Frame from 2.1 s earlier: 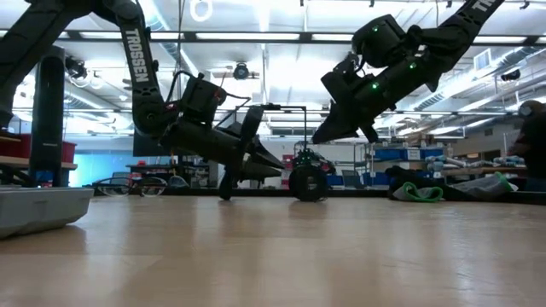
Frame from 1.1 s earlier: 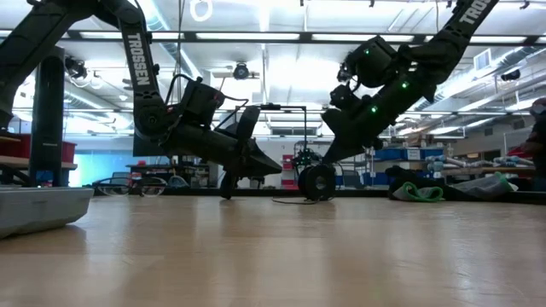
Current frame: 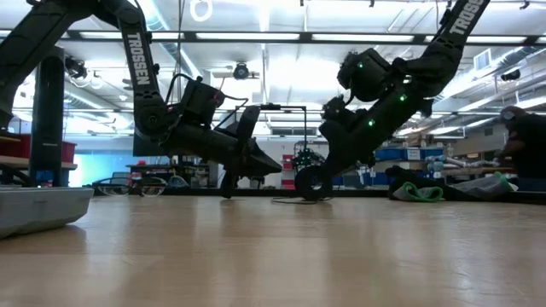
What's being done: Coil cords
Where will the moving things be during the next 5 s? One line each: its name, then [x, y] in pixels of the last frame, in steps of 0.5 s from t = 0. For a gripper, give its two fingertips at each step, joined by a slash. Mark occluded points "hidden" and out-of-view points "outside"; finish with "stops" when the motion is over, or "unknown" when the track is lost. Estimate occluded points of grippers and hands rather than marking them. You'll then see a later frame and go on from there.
black cord spool: [313, 182] [310, 182] [303, 182] [298, 182] [297, 182] [303, 182] [313, 189] [317, 194] stops
thin black cord: [309, 191] [307, 191] [301, 191] [296, 192] [296, 191] [300, 192] [309, 195] [313, 197] stops
robot's left gripper: [282, 168]/[282, 168] [281, 169]/[281, 169] [281, 170]/[281, 169] [282, 160]/[282, 160] [292, 160]/[292, 160] [299, 173]/[299, 173] [313, 168]/[313, 168] [313, 174]/[313, 174] [311, 167]/[311, 167] [321, 153]/[321, 153] [319, 160]/[319, 160]
robot's right gripper: [316, 180]/[316, 180] [310, 152]/[310, 152] [317, 174]/[317, 174] [310, 154]/[310, 154] [303, 164]/[303, 164] [298, 184]/[298, 184] [313, 197]/[313, 197] [338, 169]/[338, 169] [353, 176]/[353, 176] [346, 179]/[346, 179] [354, 176]/[354, 176]

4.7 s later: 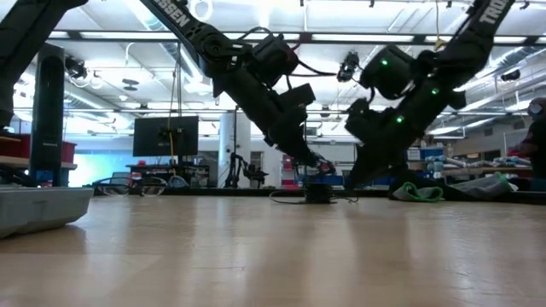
thin black cord: [313, 197] [313, 197] [313, 197] [313, 197] [311, 197] [311, 197] [320, 189] [329, 181] [328, 197] stops
robot's left gripper: [317, 162]/[317, 162] [322, 163]/[322, 163] [318, 161]/[318, 161] [320, 163]/[320, 163] [317, 165]/[317, 165] [317, 165]/[317, 165] [317, 165]/[317, 165] [316, 165]/[316, 165] [309, 150]/[312, 153] [308, 163]/[310, 164] [314, 175]/[316, 177]
robot's right gripper: [346, 189]/[346, 189] [361, 172]/[361, 172] [355, 163]/[355, 163] [327, 180]/[327, 181] [333, 196]/[332, 194] [336, 212]/[335, 209] [347, 191]/[347, 191] [351, 163]/[351, 163] [351, 198]/[351, 198] [345, 195]/[345, 195] [346, 195]/[346, 195]

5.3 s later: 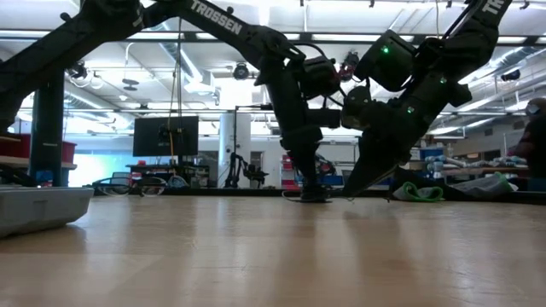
black cord spool: [314, 194] [305, 194] [297, 194] [289, 194] [282, 194] [276, 194] [263, 194] stops
thin black cord: [327, 197] [337, 200] [360, 191] [384, 183] [380, 183] [377, 183] [363, 194] [367, 202] [378, 204] stops
robot's left gripper: [312, 181]/[313, 184] [302, 183]/[304, 186] [286, 186]/[288, 189] [279, 189]/[281, 191] [271, 190]/[273, 192] [263, 187]/[264, 188] [263, 189]/[267, 190] [247, 179]/[251, 178] [252, 176]/[256, 176] [252, 176]/[256, 176] [260, 174]/[263, 173]
robot's right gripper: [345, 195]/[345, 195] [374, 204]/[374, 204] [464, 176]/[464, 176] outside outside outside outside [542, 156]/[544, 157] [483, 136]/[494, 144] [319, 148]/[324, 154] [277, 191]/[281, 190]

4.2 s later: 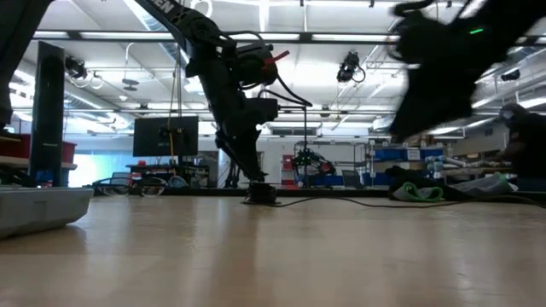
thin black cord: [380, 205] [380, 205] [380, 205] [380, 204] [384, 198] [388, 192] [398, 159] [397, 169] [389, 196] [392, 201] [391, 204]
robot's left gripper: [252, 176]/[256, 176] [253, 176]/[257, 176] [259, 174]/[262, 174] [258, 184]/[262, 185] stops
robot's right gripper: [396, 134]/[404, 140] [298, 168]/[303, 171] [278, 193]/[282, 192] [282, 195]/[286, 194] [302, 206]/[304, 204] [356, 194]/[356, 194] outside outside [431, 94]/[433, 94] [357, 100]/[361, 105] [313, 131]/[321, 136]

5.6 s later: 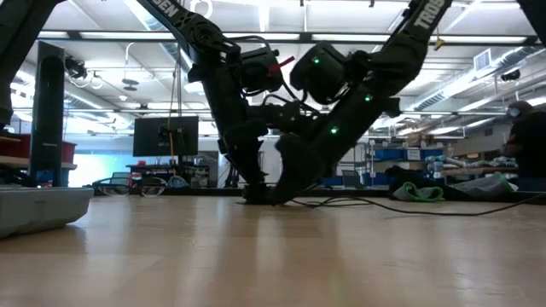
thin black cord: [389, 206] [399, 202] [422, 180] [437, 161] [443, 169] [429, 201] [422, 207] [422, 207] [422, 207] [427, 207] [428, 207]
robot's right gripper: [273, 204]/[281, 203] [297, 206]/[297, 206] [411, 161]/[411, 161] outside [516, 75]/[517, 75] [423, 114]/[425, 117] [326, 102]/[330, 110] [268, 192]/[274, 193] [263, 223]/[264, 222] [358, 183]/[358, 183] [464, 155]/[464, 155]

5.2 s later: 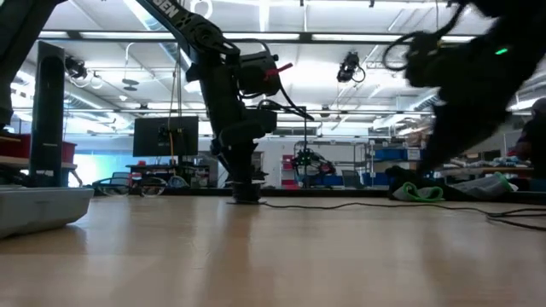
black cord spool: [247, 193] [248, 193] [249, 193] [253, 193] [258, 194] [264, 194] [260, 194] [257, 194] stops
thin black cord: [428, 207] [428, 207] [428, 207] [430, 207] [431, 207] [433, 206] [436, 206] [438, 206] stops
robot's left gripper: [244, 189]/[248, 190] [246, 185]/[250, 186] [248, 184]/[252, 185] [251, 185]/[255, 186] [253, 178]/[257, 178] [263, 176]/[267, 176] [260, 183]/[263, 185] [254, 184]/[257, 187] stops
robot's right gripper: [427, 171]/[427, 171] [296, 175]/[299, 177] [271, 211]/[277, 210] [282, 213]/[283, 213] [306, 207]/[306, 207] [299, 200]/[299, 200] [295, 197]/[295, 197] [327, 191]/[327, 191] [423, 147]/[423, 147] [423, 122]/[423, 123] [404, 120]/[404, 121]

